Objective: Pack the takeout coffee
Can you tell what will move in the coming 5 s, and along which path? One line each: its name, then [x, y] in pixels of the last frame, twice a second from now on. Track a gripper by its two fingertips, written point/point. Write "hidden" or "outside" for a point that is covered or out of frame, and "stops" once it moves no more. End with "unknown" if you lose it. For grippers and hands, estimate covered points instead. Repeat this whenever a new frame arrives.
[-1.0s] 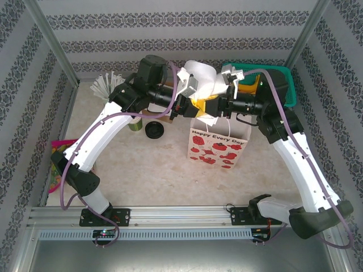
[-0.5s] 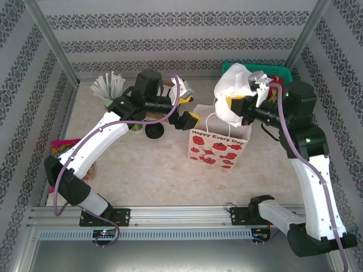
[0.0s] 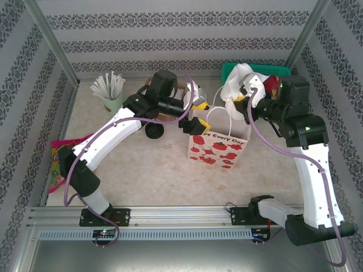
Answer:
white paper napkin: [240, 92] [231, 100] [214, 116] [204, 119] [204, 133] [208, 133] [214, 124] [215, 119] [213, 117] [206, 116] [184, 112]
strawberry print paper bag: [219, 138] [219, 138] [219, 138] [216, 139] [215, 151] [219, 151] [224, 144] [225, 140] [222, 138] [215, 136] [196, 128]
robot's left gripper: [209, 109]/[210, 128] [212, 118]/[212, 126] [211, 122]/[210, 131] [189, 103]/[199, 121] [181, 97]/[195, 106] [187, 114]/[199, 122] [194, 119]/[200, 125] [199, 108]/[207, 114] [208, 108]/[211, 111] [197, 109]/[197, 109] [170, 110]/[170, 110]
robot's right gripper: [234, 99]/[235, 99] [226, 108]/[226, 108] [209, 125]/[210, 124] [207, 137]/[210, 128] [212, 123]/[219, 112] [212, 124]/[221, 112] [211, 131]/[223, 114] [209, 129]/[224, 114] [221, 129]/[240, 128] [238, 119]/[258, 124] [241, 101]/[262, 107]

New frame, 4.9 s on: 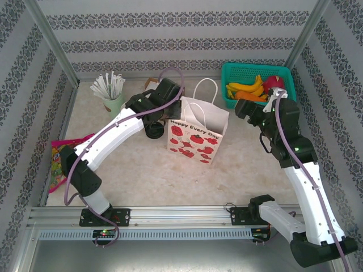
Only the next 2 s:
white paper napkin: [187, 113] [174, 107] stops
strawberry print paper bag: [197, 130] [188, 118] stops
robot's left gripper: [174, 110]/[175, 110] [160, 109]/[167, 108] [113, 110]/[138, 109] [94, 138]/[116, 135] [109, 134]/[128, 134]
robot's right gripper: [242, 102]/[263, 109] [242, 99]/[264, 106] [254, 113]/[275, 121] [248, 131]/[267, 136] [239, 121]/[257, 124]

